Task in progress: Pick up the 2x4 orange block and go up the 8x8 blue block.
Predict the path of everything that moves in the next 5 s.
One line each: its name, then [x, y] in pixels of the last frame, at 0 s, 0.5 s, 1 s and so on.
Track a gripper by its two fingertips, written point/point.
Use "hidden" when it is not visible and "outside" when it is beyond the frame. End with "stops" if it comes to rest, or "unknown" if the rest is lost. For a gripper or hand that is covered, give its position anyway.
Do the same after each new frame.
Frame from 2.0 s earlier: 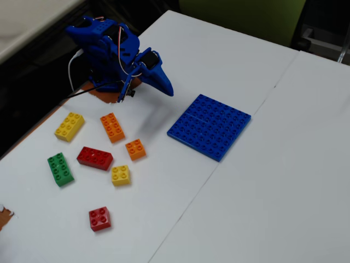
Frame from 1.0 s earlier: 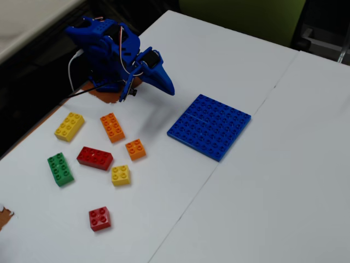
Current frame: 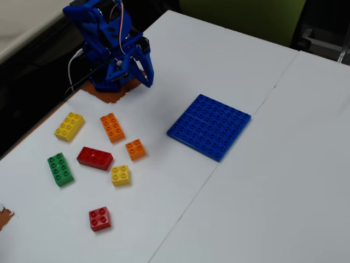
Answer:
2x4 orange block: [112, 128] [112, 128] [112, 128] [112, 128] [112, 128] [112, 128] [112, 128] [111, 130] [115, 125] [120, 119] [129, 113]
gripper: [151, 87]/[151, 87] [127, 81]/[127, 81] [107, 96]/[107, 96] [100, 116]/[110, 113] [102, 128]/[118, 122] [102, 128]/[120, 119] [102, 131]/[120, 123] [103, 133]/[116, 127] [103, 133]/[114, 128] [102, 129]/[114, 124] [122, 120]/[135, 115]

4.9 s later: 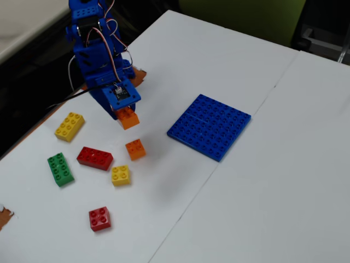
2x4 orange block: [124, 114] [150, 112] [175, 109] [196, 107] [200, 103] [204, 100] [207, 98] [205, 101] [204, 103] stops
gripper: [115, 120]/[128, 115] [150, 121]/[162, 114] [178, 115]/[188, 107] [192, 113]/[201, 105] [199, 110]/[208, 102] [199, 104]/[208, 96] [202, 105]/[211, 97] [199, 108]/[208, 100] [197, 110]/[206, 102] stops

